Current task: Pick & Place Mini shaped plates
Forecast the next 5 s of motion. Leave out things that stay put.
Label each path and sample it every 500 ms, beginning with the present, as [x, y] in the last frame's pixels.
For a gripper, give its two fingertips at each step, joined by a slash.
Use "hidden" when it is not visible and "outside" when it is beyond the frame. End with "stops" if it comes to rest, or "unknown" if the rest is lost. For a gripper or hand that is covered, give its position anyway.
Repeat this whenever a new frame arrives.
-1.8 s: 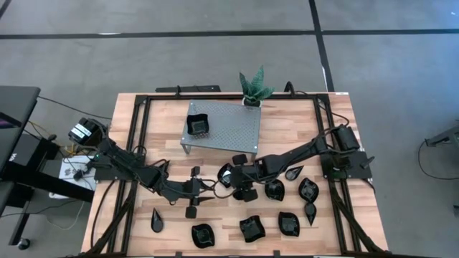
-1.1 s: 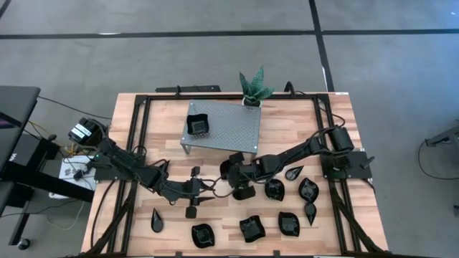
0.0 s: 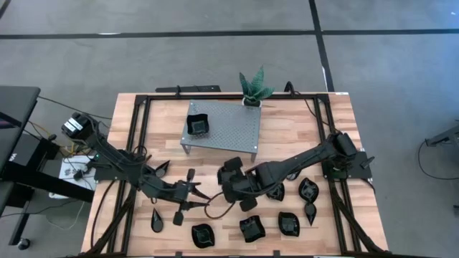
black leaf-shaped plate: [227, 176] [226, 139] [227, 127] stops
robot's left gripper: [211, 200]/[210, 205] [210, 199]/[209, 204] [210, 199]/[209, 204] [210, 199]/[209, 204] [210, 199]/[209, 204] [210, 199]/[209, 204] [214, 196]/[213, 201] [209, 232]/[205, 240] [202, 242]/[198, 249] [199, 240]/[196, 247] [199, 246]/[196, 251]
robot's right gripper: [230, 182]/[230, 182] [228, 146]/[228, 146] [227, 134]/[227, 134] [228, 137]/[227, 133] [236, 148]/[235, 141] [257, 179]/[256, 173] [259, 210]/[257, 205] [249, 210]/[247, 205] [246, 211]/[243, 205] stops

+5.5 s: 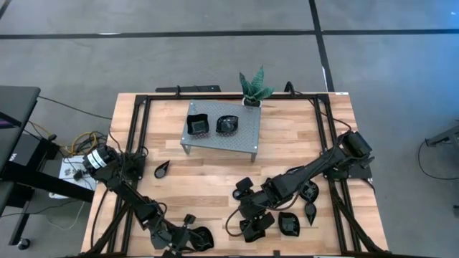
black leaf-shaped plate: [202, 239] [202, 240] [202, 240] [202, 239] [203, 237] [207, 227] [210, 214] [216, 165] [221, 136] [224, 122] [224, 122]
robot's left gripper: [197, 247]/[194, 251] [197, 247]/[194, 252] [196, 249]/[193, 254] [196, 248]/[193, 252] [197, 243]/[195, 247] [201, 237]/[199, 241] [210, 225]/[210, 225] [219, 175]/[219, 175] [228, 133]/[228, 133] [231, 132]/[231, 132] [230, 128]/[231, 130]
robot's right gripper: [245, 210]/[242, 205] [245, 210]/[242, 205] [245, 210]/[242, 205] [245, 210]/[242, 205] [245, 210]/[242, 205] [245, 210]/[242, 205] [245, 210]/[242, 205] [264, 202]/[262, 197] [273, 191]/[271, 186] stops

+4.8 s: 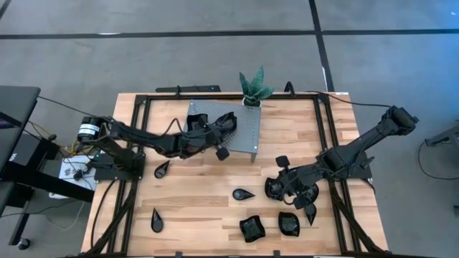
black leaf-shaped plate: [275, 189] [275, 189] [275, 189] [275, 189] [275, 189] [273, 192] [269, 196] [266, 200] [250, 200] [238, 196] [234, 194]
robot's left gripper: [230, 129]/[230, 130] [230, 131]/[232, 134] [230, 173]/[230, 178] [227, 185]/[227, 190] [228, 180]/[228, 185] [228, 181]/[228, 185] [228, 181]/[228, 186] [228, 185]/[228, 190] [230, 199]/[229, 204] [235, 198]/[232, 206] [234, 200]/[232, 206]
robot's right gripper: [272, 192]/[270, 187] [272, 192]/[270, 187] [269, 190]/[267, 185] [265, 190]/[264, 185] [266, 198]/[267, 193] [266, 196]/[268, 191] [272, 193]/[274, 189] [273, 197]/[273, 196] [252, 216]/[252, 216] [244, 202]/[244, 202] [244, 203]/[243, 202]

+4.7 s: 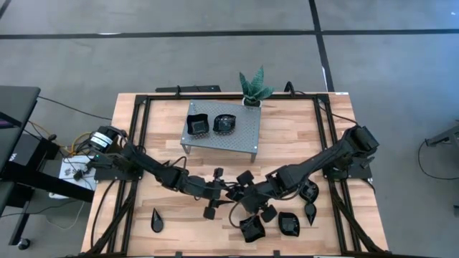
black leaf-shaped plate: [236, 193] [233, 195] [231, 196] [225, 197] [222, 163] [222, 126] [225, 122] stops
robot's left gripper: [235, 194]/[234, 203] [234, 200]/[233, 204] [233, 203]/[233, 203] [225, 208]/[225, 208] [216, 178]/[216, 178] [224, 131]/[224, 131] [226, 129]/[226, 130] [227, 131]/[227, 136] [223, 179]/[222, 184] [215, 193]/[214, 197] [216, 192]/[214, 196]
robot's right gripper: [245, 202]/[245, 202] [241, 203]/[241, 203] [241, 203]/[239, 200] [241, 200]/[239, 192] [264, 195]/[263, 188] [278, 181]/[278, 174] [277, 177]/[276, 170] [276, 177]/[276, 170] [271, 178]/[272, 171] [258, 189]/[257, 182] [257, 196]/[257, 189]

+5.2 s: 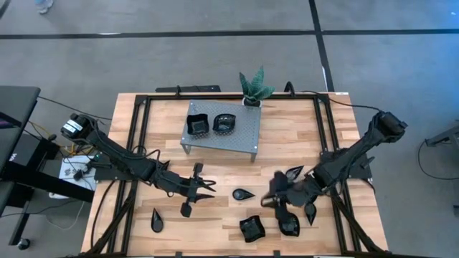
black leaf-shaped plate: [308, 190] [308, 190] [308, 190] [307, 190] [305, 190] [303, 189] [283, 192] [253, 189] [237, 186] [232, 184] [227, 185]
black teardrop-shaped dish: [311, 213] [311, 213] [311, 213] [311, 213] [311, 213] [311, 213] [309, 228] [308, 234] stops
robot's left gripper: [216, 192]/[214, 196] [216, 192]/[215, 197] [217, 191]/[216, 195] [217, 191]/[216, 195] [217, 191]/[216, 195] [217, 191]/[216, 195] [216, 198]/[214, 203] [226, 192]/[222, 201] [232, 188]/[229, 195] [231, 189]/[230, 192] [229, 194]/[229, 195]
robot's right gripper: [262, 206]/[262, 200] [282, 222]/[283, 217] [301, 191]/[305, 187] [297, 193]/[301, 191] [298, 193]/[301, 190] [302, 194]/[304, 193] [290, 210]/[290, 210] [254, 196]/[254, 196] [242, 191]/[242, 191] [239, 191]/[239, 191] [236, 191]/[235, 188]

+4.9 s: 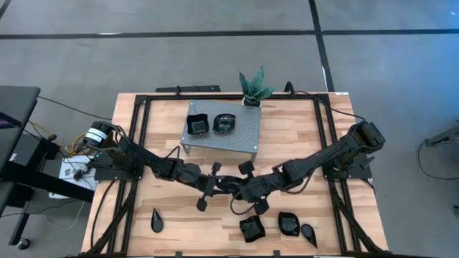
black leaf-shaped plate: [228, 183] [225, 190] [214, 184] [218, 133] [221, 128] [224, 122] stops
robot's left gripper: [230, 194]/[230, 194] [226, 200]/[226, 200] [214, 193]/[214, 194] [219, 142]/[219, 142] [225, 132]/[225, 132] [224, 126]/[224, 128] [223, 126]/[224, 130] [225, 135]/[226, 140] [223, 183]/[222, 189] [221, 189]/[220, 195] [221, 189]/[220, 194]
robot's right gripper: [237, 191]/[236, 189] [237, 193]/[235, 186] [249, 195]/[248, 187] [249, 194]/[248, 187] [247, 191]/[247, 184] [247, 191]/[247, 184] [247, 191]/[247, 184] [247, 191]/[247, 184] [244, 199]/[244, 192] [259, 226]/[259, 219] [261, 223]/[262, 218]

